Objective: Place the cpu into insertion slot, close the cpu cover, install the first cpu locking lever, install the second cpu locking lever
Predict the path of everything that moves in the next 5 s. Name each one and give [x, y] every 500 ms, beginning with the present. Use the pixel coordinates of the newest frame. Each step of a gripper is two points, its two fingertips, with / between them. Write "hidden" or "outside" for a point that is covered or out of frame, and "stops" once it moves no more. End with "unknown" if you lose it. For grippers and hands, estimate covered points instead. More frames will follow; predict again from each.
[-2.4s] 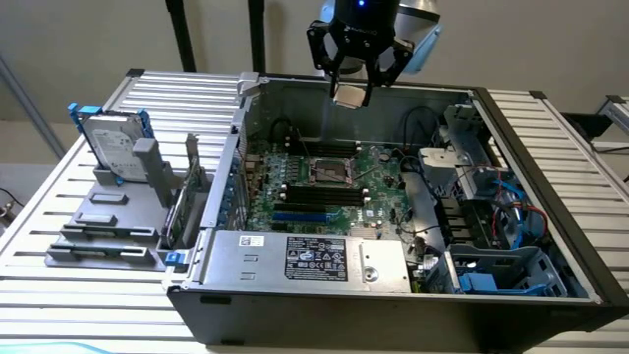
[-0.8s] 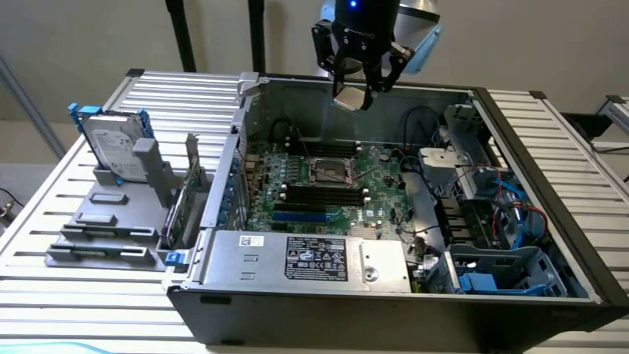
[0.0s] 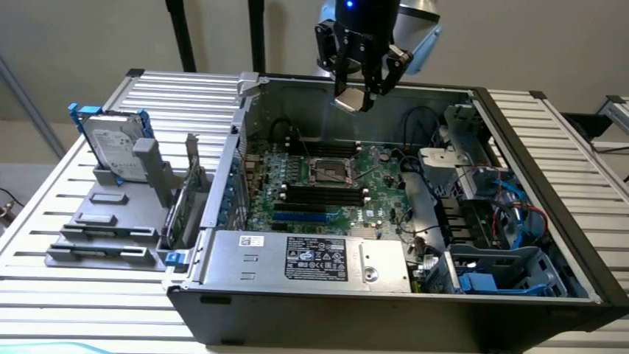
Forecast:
gripper: [364, 108]/[340, 96] [364, 109]/[342, 96] [364, 111]/[343, 97] [364, 112]/[344, 97] [363, 113]/[345, 98] [360, 114]/[343, 98] [353, 114]/[338, 98] [349, 115]/[335, 97] stops

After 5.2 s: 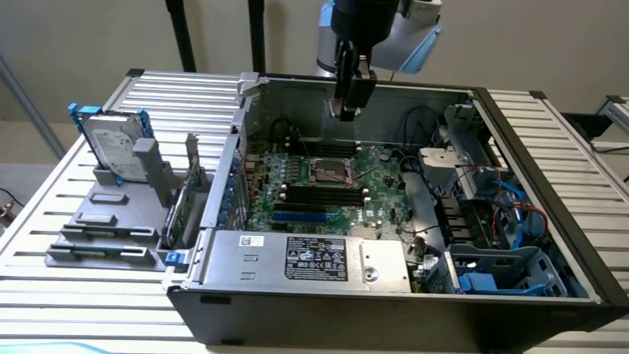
silver square cpu: [343, 108] [342, 112] [342, 115] [341, 117] [341, 120] [340, 122] [339, 127] [338, 131] [337, 136] [336, 139] [336, 143]
gripper: [345, 119]/[340, 101] [344, 123]/[341, 105] [342, 126]/[341, 108] [341, 127]/[340, 110] [340, 129]/[339, 112] [339, 133]/[338, 116] [338, 137]/[338, 121] [338, 142]/[337, 125] [337, 146]/[336, 129] [336, 150]/[335, 133] [335, 154]/[335, 137]

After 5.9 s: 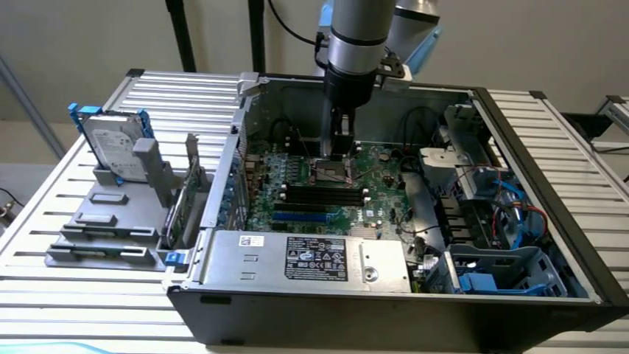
silver square cpu: [334, 149] [334, 153] [333, 157] [333, 161] [333, 162] [333, 163] stops
gripper: [334, 161]/[334, 144] [334, 165]/[333, 148] [333, 169]/[332, 152] [332, 173]/[332, 156] [331, 176]/[331, 159] [331, 178]/[330, 161] stops

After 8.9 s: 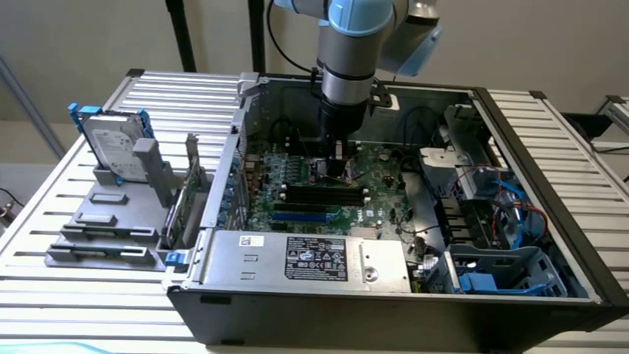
gripper: [329, 183]/[329, 167] [329, 183]/[329, 167] [329, 184]/[329, 166] [329, 184]/[329, 165] [330, 180]/[329, 161] [325, 174]/[325, 157] [317, 168]/[317, 160] [314, 164]/[314, 164] stops

